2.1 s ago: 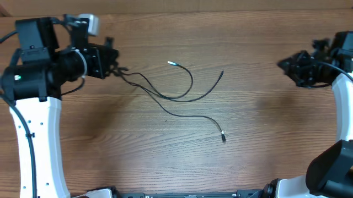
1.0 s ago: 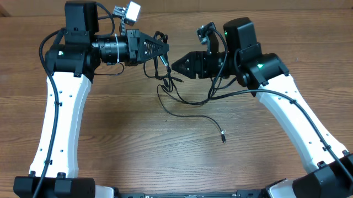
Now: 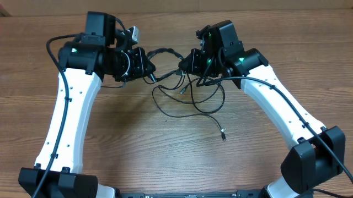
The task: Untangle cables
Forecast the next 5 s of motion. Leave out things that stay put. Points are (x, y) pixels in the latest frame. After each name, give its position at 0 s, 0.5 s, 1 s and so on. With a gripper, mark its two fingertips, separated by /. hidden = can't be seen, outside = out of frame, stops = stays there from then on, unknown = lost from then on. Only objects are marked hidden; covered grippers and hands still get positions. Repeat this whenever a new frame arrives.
tangled black cable bundle: (185, 89) (195, 84) (203, 80) (203, 80) (202, 81) (202, 81) (203, 83) (209, 90) (208, 99) (189, 108) (189, 108)
robot's left gripper: (151, 69)/(154, 68) (150, 71)/(150, 71) (182, 63)/(182, 63) (202, 59)/(203, 59) (195, 64)/(199, 68) (201, 63)/(206, 68) (197, 61)/(197, 61) (153, 54)/(153, 54) (140, 58)/(142, 58) (146, 69)/(149, 69) (146, 97)/(153, 94)
robot's right gripper: (182, 66)/(182, 66) (181, 58)/(181, 58) (201, 58)/(201, 58) (196, 64)/(196, 64) (196, 64)/(196, 64) (196, 64)/(196, 64) (201, 71)/(202, 71) (237, 77)/(237, 77) (183, 85)/(200, 84) (210, 70)/(227, 78) (212, 71)/(231, 80)

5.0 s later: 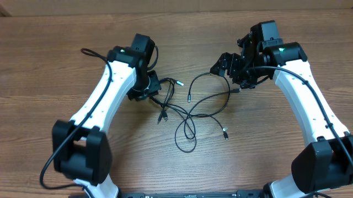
tangled black cable bundle: (189, 108) (189, 108) (189, 107) (181, 93) (178, 93) (178, 93) (177, 94) (177, 94) (178, 95) (178, 93) (182, 93)
robot's left gripper: (146, 97)/(153, 94) (153, 104)/(163, 98) (158, 100)/(158, 100) (153, 65)/(154, 65) (145, 71)/(145, 71) (146, 71)/(146, 71) (147, 71)/(147, 71) (147, 71)/(148, 71) (154, 73)/(154, 73) (153, 70)/(154, 70) (151, 74)/(151, 74)
robot's right gripper: (212, 71)/(231, 80) (212, 73)/(231, 81) (207, 70)/(222, 75) (187, 64)/(197, 70) (170, 68)/(181, 74) (167, 68)/(174, 72) (166, 69)/(172, 73) (167, 77)/(167, 77) (221, 48)/(221, 48) (180, 70)/(190, 76) (176, 81)/(176, 81)

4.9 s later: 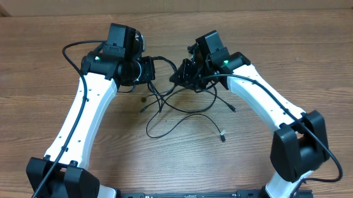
tangled black cable bundle: (179, 93) (195, 91) (204, 88) (193, 84) (194, 82) (196, 80) (196, 80) (196, 79) (196, 79) (195, 80) (174, 85)
robot's left gripper: (152, 74)/(152, 74) (156, 73)/(157, 73) (130, 74)/(130, 74) (154, 79)/(158, 78) (174, 76)/(179, 77) (175, 77)/(178, 81) (183, 77)/(187, 82) (174, 75)/(179, 80) (177, 69)/(184, 76) (185, 71)/(185, 72) (151, 62)/(151, 62)
robot's right gripper: (172, 81)/(174, 82) (198, 77)/(198, 77) (208, 60)/(208, 60) (178, 64)/(178, 64) (176, 63)/(176, 63) (183, 54)/(183, 54) (183, 54)/(183, 54) (183, 55)/(183, 55) (183, 56)/(183, 56) (184, 56)/(184, 56) (186, 55)/(204, 62)

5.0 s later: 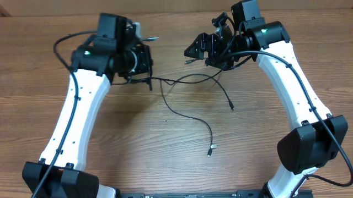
tangled black cable bundle: (174, 85) (167, 90) (164, 90) (164, 90) (162, 95) (165, 92) (168, 89) (171, 86) (174, 84) (170, 83) (167, 85)
robot's left gripper: (151, 62)/(151, 62) (138, 64)/(138, 64) (138, 66)/(138, 66) (139, 71)/(139, 70) (144, 84)/(144, 84) (152, 85)/(152, 85) (155, 81)/(156, 81) (161, 70)/(161, 70) (161, 62)/(161, 62) (118, 51)/(118, 51) (94, 61)/(95, 61)
robot's right gripper: (186, 55)/(204, 62) (165, 72)/(177, 73) (147, 79)/(159, 80) (152, 79)/(163, 81) (156, 77)/(166, 79) (182, 76)/(193, 78) (170, 77)/(179, 79) (162, 79)/(170, 81) (173, 87)/(174, 87) (178, 88)/(178, 88) (179, 92)/(179, 92)

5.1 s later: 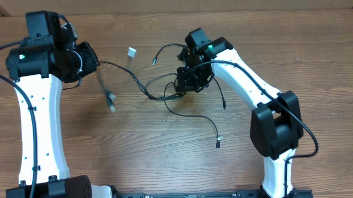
tangled black cable bundle: (167, 85) (177, 100) (175, 94) (178, 89) (178, 90) (178, 91) (178, 92) (174, 93) (165, 99) stops
robot's left gripper: (96, 64)/(97, 63) (110, 60)/(115, 58) (136, 71)/(138, 70) (160, 76)/(172, 78) (158, 86)/(168, 87) (158, 100)/(169, 95) (169, 105)/(169, 104) (150, 80)/(151, 80) (121, 73)/(121, 73) (138, 77)/(138, 77) (138, 74)/(139, 74)
robot's right gripper: (178, 90)/(178, 90) (163, 103)/(163, 103) (168, 71)/(168, 71) (174, 65)/(174, 65) (174, 65)/(174, 65) (174, 65)/(174, 65) (178, 66)/(178, 66) (218, 68)/(218, 68) (226, 62)/(230, 63) (185, 84)/(196, 75) (154, 114)/(157, 97)

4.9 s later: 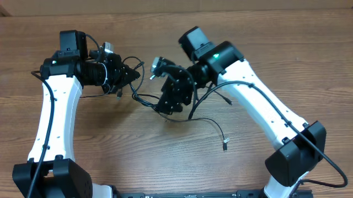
tangled black cable bundle: (167, 100) (170, 100) (172, 101) (175, 102) (176, 102) (177, 102) (178, 101) (178, 99) (177, 98) (175, 99) (172, 99)
robot's left gripper: (139, 74)/(139, 74) (137, 72)/(137, 72) (115, 87)/(125, 79) (129, 88)/(137, 84) (153, 88)/(161, 83) (164, 89)/(164, 89) (158, 89)/(158, 89) (167, 76)/(167, 76) (160, 77)/(160, 77) (155, 77)/(155, 76) (150, 74)/(150, 74)
robot's right gripper: (156, 110)/(161, 93) (157, 118)/(159, 106) (163, 102)/(163, 102) (171, 93)/(171, 93) (171, 92)/(171, 92) (171, 92)/(171, 92) (179, 87)/(179, 87) (186, 79)/(186, 79) (184, 79)/(186, 80) (175, 63)/(183, 63) (150, 75)/(159, 75)

